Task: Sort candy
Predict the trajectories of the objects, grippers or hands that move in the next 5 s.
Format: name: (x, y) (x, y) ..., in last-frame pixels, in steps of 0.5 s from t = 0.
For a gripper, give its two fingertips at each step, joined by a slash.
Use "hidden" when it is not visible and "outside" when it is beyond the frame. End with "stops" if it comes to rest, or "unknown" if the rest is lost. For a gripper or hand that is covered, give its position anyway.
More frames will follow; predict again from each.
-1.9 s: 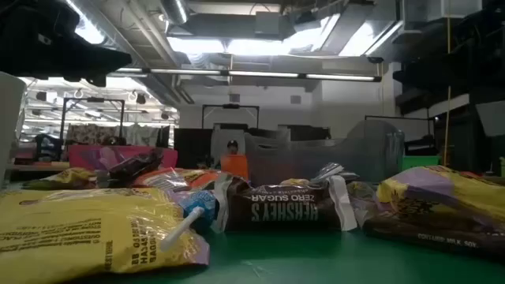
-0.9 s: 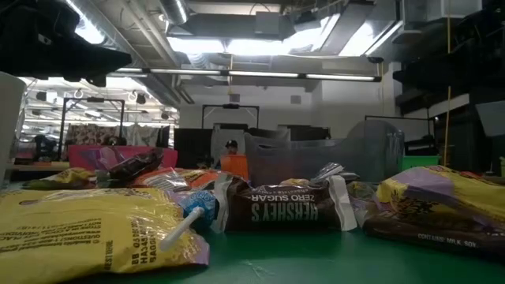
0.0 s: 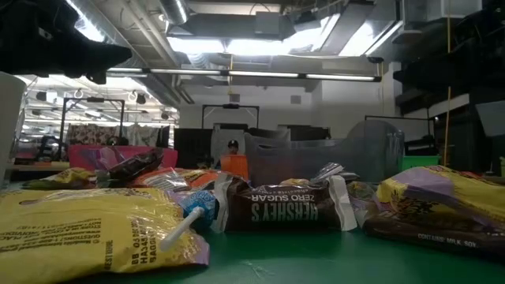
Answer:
light blue candy packet: hidden hidden hidden hidden hidden hidden hidden hidden (166, 163) (193, 118) (156, 127)
robot's left gripper: (130, 50)/(130, 50) (138, 63)/(135, 54) (154, 68)/(151, 53) (156, 101)/(156, 90) (120, 155)/(125, 149) (121, 170)/(128, 165) (134, 176)/(142, 171) (139, 177)/(142, 176) (150, 165)/(150, 165) (175, 116)/(175, 116) (146, 111)/(146, 111)
robot's right gripper: (407, 68)/(395, 76) (415, 62)/(399, 75) stops

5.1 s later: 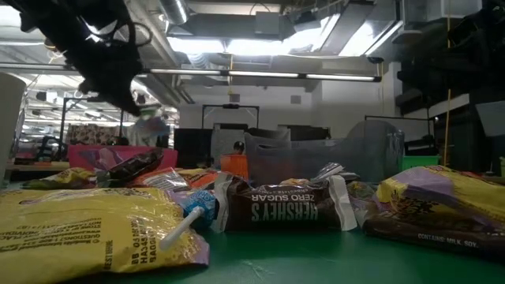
light blue candy packet: (148, 129) (137, 136) hidden hidden hidden hidden hidden hidden hidden hidden hidden
purple candy packet: (103, 160) (103, 160) (103, 160) (103, 160) (103, 160) (104, 159) (115, 151) (133, 139) (151, 126) hidden hidden
robot's left gripper: (137, 116)/(137, 116) (121, 125)/(121, 125) (130, 118)/(136, 119) (145, 100)/(141, 90) (124, 96)/(110, 89) (115, 142)/(99, 146) (117, 158)/(108, 162) (120, 154)/(120, 154) (165, 109)/(165, 109) (159, 119)/(159, 119) (151, 123)/(151, 123)

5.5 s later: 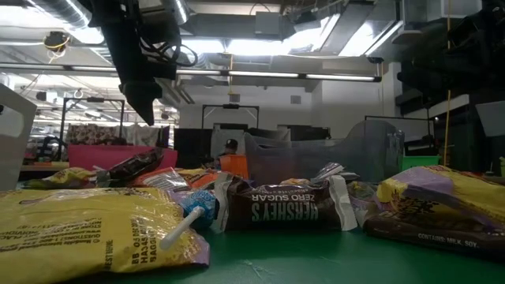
robot's left gripper: (151, 122)/(152, 124) (185, 114)/(187, 113) (211, 124)/(212, 122) (210, 156)/(206, 159) (210, 177)/(206, 181) (208, 179)/(206, 181) (211, 176)/(210, 176) (243, 136)/(242, 136) (260, 116)/(260, 116) stops
robot's right gripper: (415, 63)/(399, 77) (415, 63)/(399, 77) (415, 63)/(399, 77) (415, 63)/(399, 77) (415, 63)/(399, 77) (415, 63)/(399, 77) (415, 62)/(399, 76) (415, 60)/(399, 75) (415, 56)/(399, 74) (416, 38)/(400, 58) (414, 16)/(400, 37)

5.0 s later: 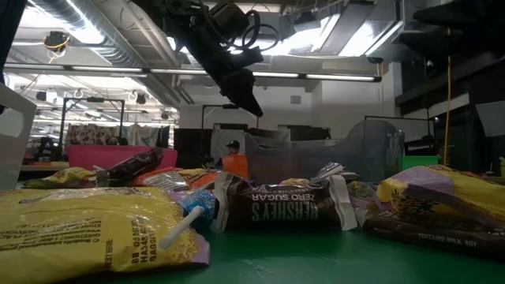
small blue wrapped candy: hidden hidden hidden hidden hidden hidden hidden hidden (442, 115) (363, 112) (358, 116)
robot's left gripper: (259, 112)/(261, 114) (243, 107)/(244, 107) (214, 114)/(213, 112) (220, 100)/(218, 97) (220, 100)/(218, 97) (220, 100)/(218, 97) (220, 100)/(218, 97) (220, 102)/(219, 100) stops
robot's right gripper: (414, 16)/(400, 37) (391, 32)/(383, 52) (389, 51)/(385, 76) (417, 112)/(415, 130) (456, 164)/(459, 171) (472, 201)/(473, 198) (483, 211)/(483, 211) (480, 181)/(480, 181) (397, 111)/(397, 111) (340, 112)/(340, 111) (340, 117)/(340, 117)

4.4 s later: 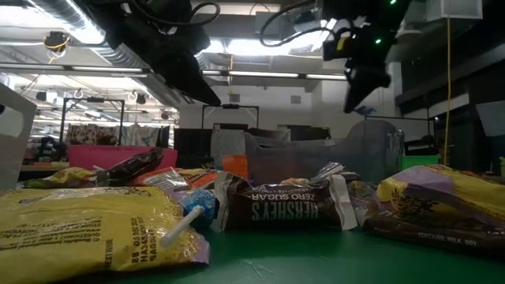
robot's left gripper: (220, 104)/(219, 102) (220, 104)/(219, 102) (218, 105)/(218, 103) (208, 116)/(207, 115) (201, 129)/(198, 129) (193, 147)/(184, 150) (185, 172)/(176, 176) (180, 179)/(176, 182) (183, 173)/(176, 179) (170, 173)/(168, 180) (168, 177)/(166, 182)
robot's right gripper: (343, 111)/(343, 111) (340, 116)/(340, 116) (339, 119)/(339, 119) stops

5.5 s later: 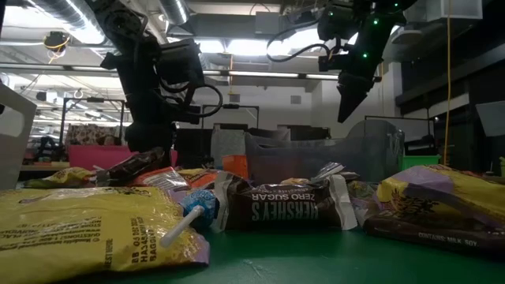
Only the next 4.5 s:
robot's left gripper: (168, 180)/(168, 180) (197, 159)/(197, 159) (240, 120)/(240, 120) (251, 112)/(252, 112) (253, 109)/(255, 110) stops
robot's right gripper: (338, 120)/(340, 118) (349, 123)/(350, 120) (356, 111)/(355, 115) (374, 88)/(367, 101) (409, 85)/(399, 98) (445, 74)/(430, 88) (499, 132)/(485, 139) outside outside outside

